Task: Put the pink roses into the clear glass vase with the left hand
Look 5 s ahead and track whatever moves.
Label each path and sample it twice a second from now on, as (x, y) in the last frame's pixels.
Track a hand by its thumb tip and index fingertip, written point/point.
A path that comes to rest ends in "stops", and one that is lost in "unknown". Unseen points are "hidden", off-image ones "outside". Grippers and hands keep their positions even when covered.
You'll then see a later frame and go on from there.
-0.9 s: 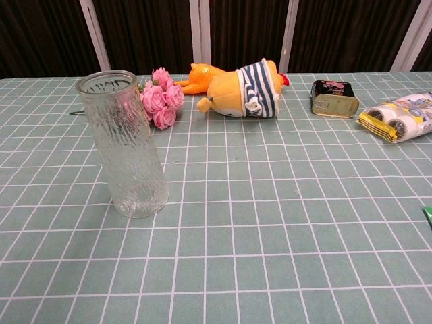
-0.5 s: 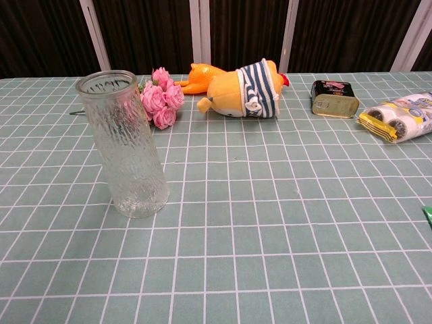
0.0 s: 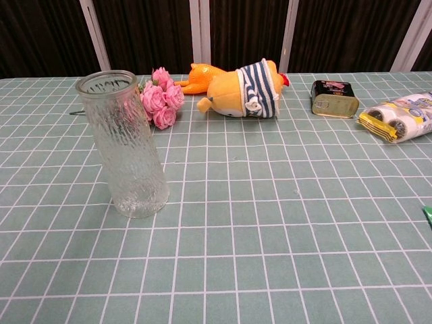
pink rose bouquet: (140, 100) (140, 100) (140, 100) (140, 100) (140, 100) (140, 100) (140, 100) (139, 101) (136, 99) (101, 47) (64, 1)
left robot hand: outside outside outside (13, 98)/(41, 44) (67, 111)/(90, 60) (103, 114)/(122, 74) (119, 116)/(138, 83) (126, 115)/(140, 92) (130, 110)/(138, 91) (90, 53)/(101, 32) outside

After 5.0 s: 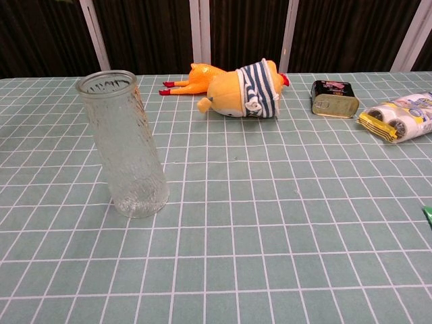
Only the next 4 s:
pink rose bouquet: (64, 1) hidden hidden (64, 3) (85, 3) (96, 3) (131, 42) (101, 49) (101, 49)

